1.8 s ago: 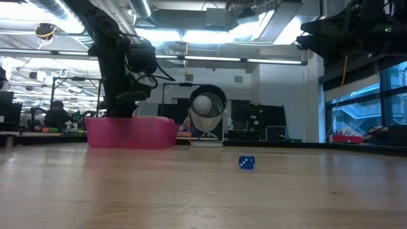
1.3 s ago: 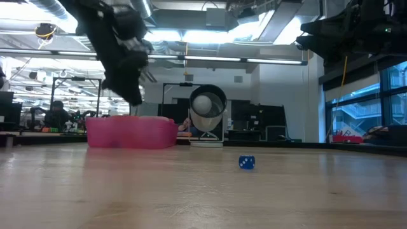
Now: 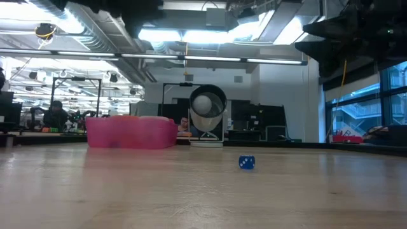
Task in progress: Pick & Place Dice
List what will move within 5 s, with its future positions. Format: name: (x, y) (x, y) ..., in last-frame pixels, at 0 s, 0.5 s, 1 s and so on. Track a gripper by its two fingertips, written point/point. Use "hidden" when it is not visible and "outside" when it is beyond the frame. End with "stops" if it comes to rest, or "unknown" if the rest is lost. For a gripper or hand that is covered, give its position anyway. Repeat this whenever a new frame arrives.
blue die: (247, 162) (247, 162) (247, 162) (247, 162) (247, 162) (247, 162) (245, 162) (243, 142) (239, 91) (233, 51) (223, 52)
robot's left gripper: (166, 10)/(163, 1) (142, 6)/outside (149, 35)/(145, 25) (148, 42)/(141, 30) (145, 42)/(138, 30) (145, 43)/(138, 30) (145, 42)/(138, 30) (145, 43)/(138, 30) (159, 60)/(159, 47) (181, 73)/(183, 55) (201, 42)/(200, 21)
robot's right gripper: (303, 29)/(295, 44) (306, 28)/(293, 45) (277, 81)/(269, 90) (253, 114)/(245, 118) (245, 162)/(240, 157) (248, 170)/(244, 165) (244, 167)/(243, 165) (241, 158)/(240, 157) (242, 80)/(241, 80) (233, 53)/(234, 52) (222, 50)/(222, 48)

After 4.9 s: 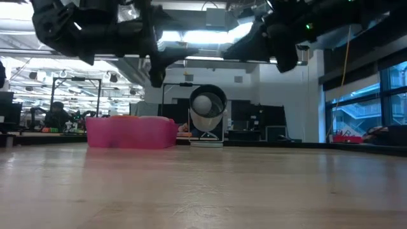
blue die: (226, 55) (211, 41) (204, 46) (203, 44) (203, 45) (202, 45) (202, 45) (197, 39) (176, 29) (151, 26) hidden
robot's left gripper: (198, 46)/(197, 25) (206, 43)/(206, 23) (206, 45)/(207, 25) (206, 46)/(207, 29) (206, 43)/(206, 36) (206, 41)/(206, 40) (206, 41)/(206, 40) (206, 40)/(206, 39) (179, 22)/(179, 21) (149, 25)/(149, 24) (129, 29)/(129, 28)
robot's right gripper: (226, 57)/(226, 56) (210, 41)/(210, 40) (204, 46)/(204, 45) (202, 44)/(203, 42) (202, 44)/(203, 43) (203, 45)/(203, 43) (201, 42)/(201, 39) (204, 44)/(206, 38) (229, 15)/(230, 16) outside/(277, 5) outside/(299, 0)

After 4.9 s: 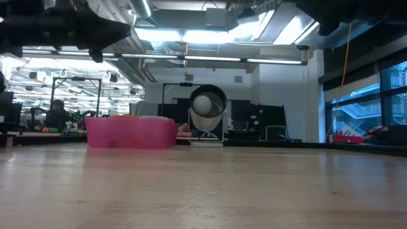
robot's left gripper: (131, 26)/(131, 26) (128, 32)/(128, 31) (127, 67)/(127, 66) (128, 93)/(128, 93) (126, 111)/(126, 111) (125, 124)/(125, 124) (121, 128)/(122, 127) (122, 127)/(124, 126) (123, 124)/(126, 123) (142, 60)/(143, 57) (134, 34)/(134, 34)
robot's right gripper: outside/(296, 3) (314, 2)/(304, 15) (315, 4)/(305, 18) (315, 5)/(305, 18) (314, 9)/(304, 22) (314, 10)/(304, 23) (314, 10)/(304, 23) (314, 13)/(304, 26) (313, 14)/(304, 26) (313, 10)/(308, 17) (323, 10)/(323, 11)

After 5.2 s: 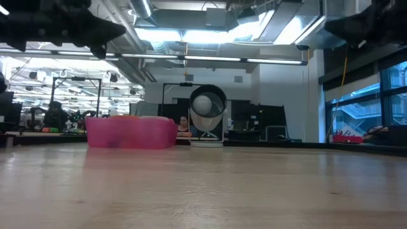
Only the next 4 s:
robot's left gripper: (127, 27)/(127, 27) (110, 30)/(110, 30) (101, 34)/(101, 34) (100, 50)/(100, 50) (105, 63)/(105, 63) stops
robot's right gripper: (326, 23)/(325, 23) (326, 44)/(326, 44) (325, 52)/(325, 52) (332, 50)/(331, 50) stops

